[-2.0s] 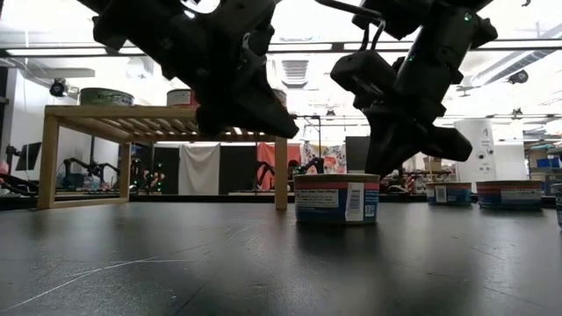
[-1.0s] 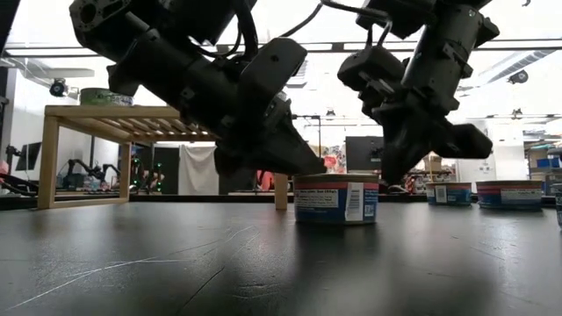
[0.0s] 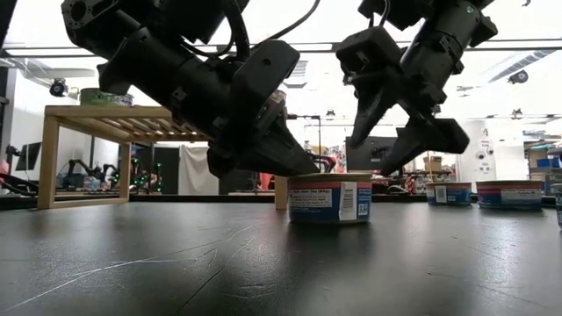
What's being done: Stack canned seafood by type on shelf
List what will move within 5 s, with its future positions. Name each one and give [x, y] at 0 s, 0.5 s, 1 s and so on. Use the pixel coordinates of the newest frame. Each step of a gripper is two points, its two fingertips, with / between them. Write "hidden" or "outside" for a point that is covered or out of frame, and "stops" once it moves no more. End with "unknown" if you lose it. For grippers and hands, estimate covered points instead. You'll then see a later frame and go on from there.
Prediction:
blue and red tuna can: [329, 199] [322, 198] [317, 198] [308, 196] [301, 195] [295, 194] [289, 191] [291, 189] [286, 186] [279, 178] [278, 178]
left gripper: [320, 171]/[315, 175] [313, 171]/[309, 175] [306, 171]/[301, 175] [297, 170]/[292, 175] [291, 169]/[286, 173] [284, 167]/[280, 172] [275, 166]/[270, 171] [275, 166]/[270, 171] [269, 167]/[264, 176] [249, 195]/[255, 205] [249, 195]/[255, 204]
right gripper: [353, 147]/[380, 175] [337, 142]/[366, 175] [336, 141]/[366, 176] [336, 138]/[366, 176] [337, 139]/[367, 178] [333, 135]/[364, 176] [330, 126]/[361, 171] [310, 140]/[342, 187] [297, 147]/[329, 197] [297, 138]/[323, 190] [302, 155]/[318, 184]

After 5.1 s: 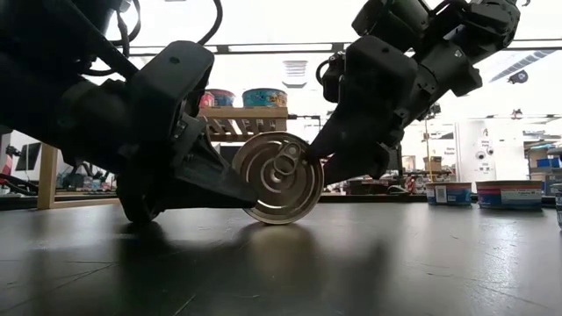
blue and red tuna can: [278, 178] [278, 178] [274, 178] [265, 176] [279, 167] [293, 157] hidden hidden hidden hidden hidden
left gripper: [249, 195]/[256, 204] [251, 195]/[258, 202] [251, 195]/[258, 203] [249, 193]/[256, 202] [249, 181]/[254, 190] [249, 169]/[253, 178] outside outside outside outside outside
right gripper: [303, 158]/[317, 183] [299, 154]/[309, 170] [285, 145]/[295, 157] [272, 148]/[282, 154] [281, 154]/[290, 156] [290, 161]/[299, 157] outside outside outside outside outside

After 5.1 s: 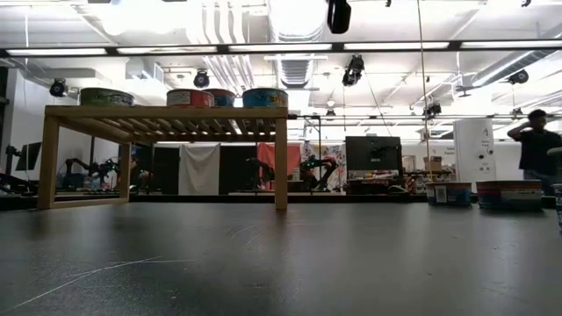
blue and red tuna can: hidden hidden hidden hidden [246, 4] [198, 37] [161, 71] [151, 83] [159, 71] [170, 58] [186, 62]
left gripper: outside outside outside outside [239, 0]/[234, 11] [193, 25]/[184, 42] [158, 57]/[145, 75] [150, 70]/[137, 87] [157, 57]/[145, 76] [167, 44]/[157, 64] [180, 48]/[172, 68]
right gripper: outside outside outside outside [290, 0]/[294, 9] [291, 0]/[295, 12] [292, 0]/[296, 16] [292, 0]/[296, 16] [293, 0]/[296, 18] [294, 0]/[297, 21] [295, 0]/[299, 23]

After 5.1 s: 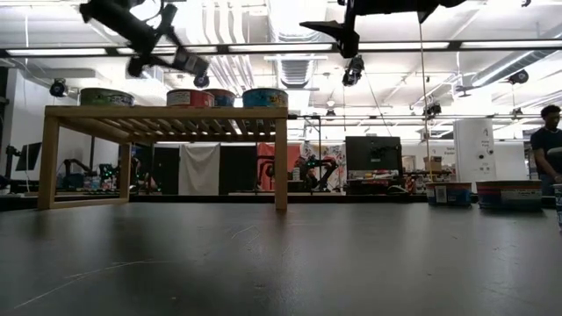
blue and red tuna can: [190, 62] [177, 58] [165, 54] [152, 70] [142, 87] stops
left gripper: [183, 49]/[176, 69] [171, 44]/[163, 65] [160, 39]/[150, 61] [149, 55]/[139, 76] [140, 73]/[130, 93] stops
right gripper: [295, 0]/[299, 24] [295, 0]/[299, 34] [296, 0]/[299, 44] stops

